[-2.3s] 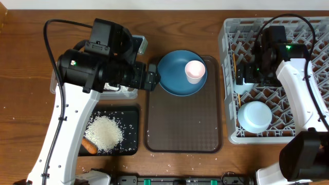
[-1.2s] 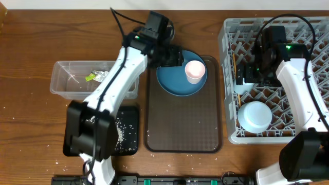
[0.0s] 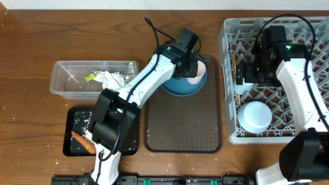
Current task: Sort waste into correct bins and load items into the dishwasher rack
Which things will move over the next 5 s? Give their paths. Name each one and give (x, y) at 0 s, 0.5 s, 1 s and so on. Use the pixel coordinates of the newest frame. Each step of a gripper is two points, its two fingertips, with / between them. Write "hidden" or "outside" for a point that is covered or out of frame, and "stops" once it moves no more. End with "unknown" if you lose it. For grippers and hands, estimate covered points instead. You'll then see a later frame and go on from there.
pink cup: (196, 72) (196, 72) (195, 73) (190, 64) (184, 54) (180, 52) (182, 55) (186, 60) (193, 66) stops
robot's left gripper: (184, 71)/(193, 71) (183, 73)/(189, 73) (183, 75)/(187, 75) (182, 73)/(182, 73) (167, 52)/(167, 51) (170, 57)/(171, 57) (170, 58)/(170, 58) (179, 67)/(179, 67) (184, 71)/(184, 71) stops
robot's right gripper: (238, 80)/(265, 82) (238, 80)/(265, 82) (238, 80)/(265, 82) (238, 80)/(265, 82) (238, 80)/(264, 82) (235, 74)/(261, 76) (207, 81)/(217, 81) (205, 80)/(202, 68) (204, 80)/(200, 66) (196, 84)/(192, 72) (201, 79)/(198, 68)

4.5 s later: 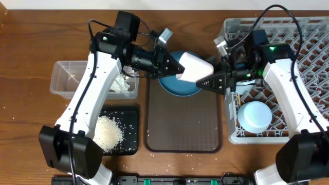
pink cup: (195, 68) (194, 68) (194, 68) (194, 68) (194, 69) (196, 70) (205, 61) (220, 50) (232, 51) (244, 51) (246, 50)
robot's left gripper: (184, 71)/(184, 71) (184, 71)/(184, 71) (183, 71)/(184, 71) (183, 71)/(184, 71) (180, 73)/(182, 72) (169, 76)/(178, 73) (146, 73)/(167, 70) (143, 73)/(166, 70) stops
robot's right gripper: (196, 84)/(192, 72) (201, 79)/(198, 68) (202, 79)/(199, 69) (199, 80)/(196, 71) (199, 78)/(196, 69) (200, 78)/(198, 69) (210, 65)/(212, 58) (227, 50)/(239, 51) (245, 50)/(260, 51) (243, 56)/(257, 57) (242, 54)/(257, 55)

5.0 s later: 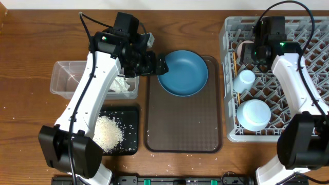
pink cup: (246, 50) (242, 50) (241, 53) (242, 58) hidden hidden hidden hidden hidden hidden hidden
robot's right gripper: (242, 54)/(257, 55) (238, 53)/(252, 55) (237, 55)/(254, 57) (235, 55)/(255, 57) (218, 66)/(235, 65) (221, 76)/(234, 76) (224, 80)/(233, 79) (226, 84)/(234, 83) (229, 90)/(232, 90) (230, 93)/(232, 93) (231, 94)/(233, 94)

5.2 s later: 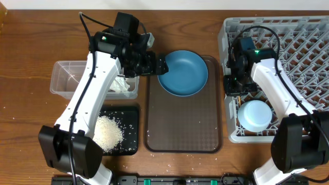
dark blue plate: (182, 73) (182, 73) (182, 73) (182, 73) (182, 73) (182, 73) (182, 73) (185, 70) (189, 48) (247, 26) (270, 36)
robot's left gripper: (143, 73)/(166, 70) (143, 73)/(166, 70) (143, 73)/(166, 70) (138, 71)/(162, 69) (109, 64)/(134, 59) (101, 64)/(126, 58) stops
robot's right gripper: (231, 94)/(232, 93) (227, 92)/(234, 92) (225, 67)/(236, 66) (198, 66)/(210, 64) (174, 70)/(185, 66) (156, 88)/(166, 83) (162, 88)/(163, 87) (163, 86)/(163, 86) (175, 53)/(175, 53) (251, 24)/(251, 24) (276, 30)/(276, 30)

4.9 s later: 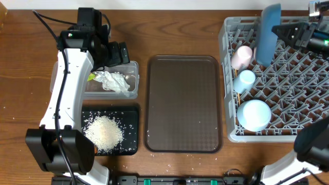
dark blue plate: (268, 35) (278, 42) (297, 48) (299, 66) (296, 68) stops
robot's right gripper: (274, 29)/(274, 29) (291, 37)/(291, 37) (309, 55)/(309, 55) (311, 67)/(313, 73) (305, 66)/(311, 77) (254, 57)/(280, 61) (228, 61)/(255, 59) (227, 61)/(254, 59) (223, 61)/(254, 54) (257, 90)/(298, 77) (281, 149)/(327, 136)

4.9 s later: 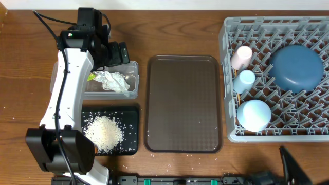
robot's left gripper: (101, 64)/(126, 58) (101, 64)/(126, 58) (101, 64)/(126, 58) (101, 64)/(126, 58) (101, 64)/(126, 58) (101, 64)/(126, 58) (101, 64)/(126, 58) (101, 64)/(126, 58) (99, 59)/(126, 54) (80, 63)/(114, 60) (62, 112)/(99, 114)
robot's right gripper: (282, 145)/(328, 130) (271, 131)/(314, 123) (255, 107)/(291, 102) (242, 102)/(272, 98) (239, 103)/(267, 100) (235, 107)/(263, 104) stops

